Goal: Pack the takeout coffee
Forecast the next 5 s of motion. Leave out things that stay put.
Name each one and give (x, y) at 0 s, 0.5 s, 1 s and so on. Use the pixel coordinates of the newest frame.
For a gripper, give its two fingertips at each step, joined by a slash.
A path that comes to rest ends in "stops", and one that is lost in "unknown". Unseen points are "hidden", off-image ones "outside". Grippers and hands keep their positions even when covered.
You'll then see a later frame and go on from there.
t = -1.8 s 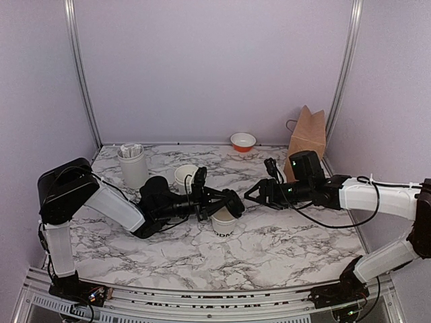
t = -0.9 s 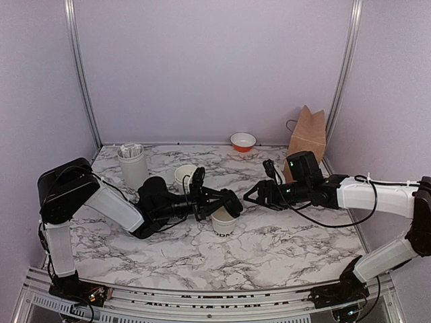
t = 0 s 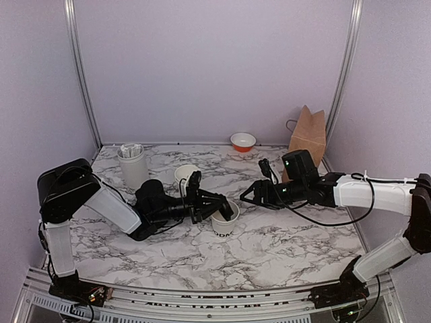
robot's left gripper: (225, 202)/(225, 199) (221, 204)/(221, 200) (208, 202)/(210, 199) (204, 206)/(208, 205) (202, 210)/(206, 210) (206, 208)/(210, 207) (207, 210)/(211, 210) stops
robot's right gripper: (241, 198)/(253, 201) (239, 197)/(251, 201) (237, 201)/(250, 202) (234, 203)/(248, 204) (234, 201)/(247, 202) (235, 201)/(247, 202) (235, 202)/(247, 202) (235, 204)/(245, 204) (232, 200)/(240, 201) stops

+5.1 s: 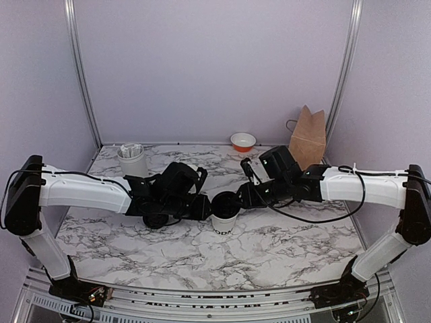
black plastic cup lid: (226, 205) (225, 205) (222, 205) (224, 203) (226, 195) (226, 190) (228, 182) (224, 178) (221, 178) stops
robot's left gripper: (209, 211)/(214, 211) (209, 211)/(214, 212) (208, 211)/(212, 212) (208, 211)/(213, 212) (209, 207)/(214, 208) (201, 179)/(209, 174) (209, 173)/(215, 158) (218, 176)/(220, 159) (221, 175)/(222, 160) (223, 177)/(223, 167) (224, 171)/(224, 168)
robot's right gripper: (232, 202)/(240, 202) (230, 202)/(237, 201) (230, 203)/(234, 203) (236, 201)/(237, 200) (236, 194)/(238, 193) (238, 187)/(239, 187) (241, 177)/(243, 176) (235, 177)/(237, 176) (233, 180)/(235, 179) (231, 182)/(233, 181) (225, 188)/(234, 181)

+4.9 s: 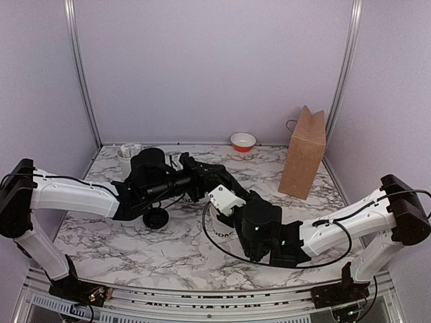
black plastic cup lid: (220, 178) (225, 175) (226, 161) (229, 158) (231, 157) (231, 157) (231, 160) (229, 169) (228, 179) (227, 192) (226, 199)
robot's left gripper: (224, 171)/(224, 168) (224, 169)/(224, 166) (222, 155)/(222, 152) (225, 155)/(224, 153) (227, 155)/(226, 153) (228, 155)/(227, 153) (228, 161)/(224, 156) (222, 173)/(220, 167) (217, 186)/(219, 180) (208, 195)/(213, 189) (202, 199)/(208, 192)
robot's right gripper: (226, 187)/(233, 181) (220, 197)/(245, 178) (241, 161)/(255, 161) (247, 154)/(247, 163) (240, 152)/(236, 163) (237, 150)/(232, 158) (234, 152)/(232, 157) (231, 160)/(231, 163) (231, 172)/(231, 176) (229, 185)/(230, 188) (228, 190)/(229, 193)

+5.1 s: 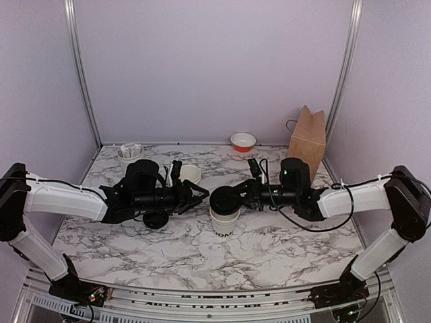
black plastic cup lid: (226, 201) (225, 205) (224, 205) (223, 205) (223, 206) (223, 206) (224, 207) (224, 208) (221, 210) (221, 212) (224, 215)
robot's left gripper: (201, 200)/(208, 193) (202, 205)/(209, 199) (203, 207)/(210, 201) (203, 207)/(211, 202) (203, 208)/(211, 203) (204, 208)/(212, 203) (204, 209)/(212, 204) (205, 211)/(213, 206) (206, 212)/(215, 207) (208, 212)/(217, 208) (210, 211)/(219, 206)
robot's right gripper: (227, 192)/(229, 195) (226, 197)/(228, 200) (226, 198)/(228, 201) (224, 197)/(226, 200) (224, 198)/(226, 201) (224, 198)/(226, 201) (224, 199)/(226, 202) (225, 200)/(228, 203) (226, 198)/(230, 203) (229, 196)/(234, 202) (232, 193)/(240, 198)

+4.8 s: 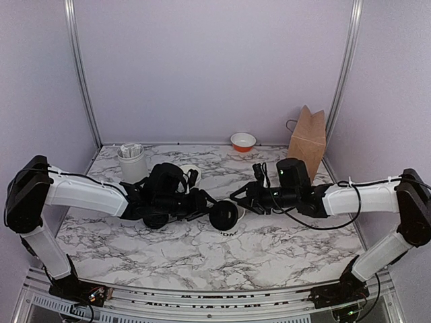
robot's right gripper: (231, 196)/(238, 202) (229, 191)/(240, 195) (231, 194)/(251, 194) (230, 205)/(248, 202) (230, 206)/(247, 203) (231, 205)/(247, 202) stops

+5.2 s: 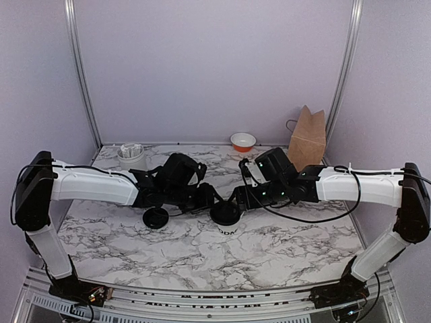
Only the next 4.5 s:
black plastic cup lid: (226, 213) (226, 212) (227, 212) (227, 211) (227, 211) (228, 211) (229, 210) (229, 208) stops
robot's left gripper: (213, 206)/(223, 203) (215, 204)/(223, 202) (215, 204)/(223, 202) (215, 204)/(223, 202) (216, 204)/(223, 202) (216, 204)/(223, 202) (212, 205)/(225, 202) (208, 199)/(224, 194) (198, 193)/(214, 187) (195, 200)/(211, 195)
robot's right gripper: (229, 203)/(246, 200) (224, 205)/(243, 200) (223, 201)/(243, 196) (218, 210)/(238, 203) (218, 213)/(237, 206) (219, 213)/(235, 207) (220, 212)/(236, 206) (222, 207)/(238, 201) (225, 202)/(242, 196) (223, 207)/(240, 199)

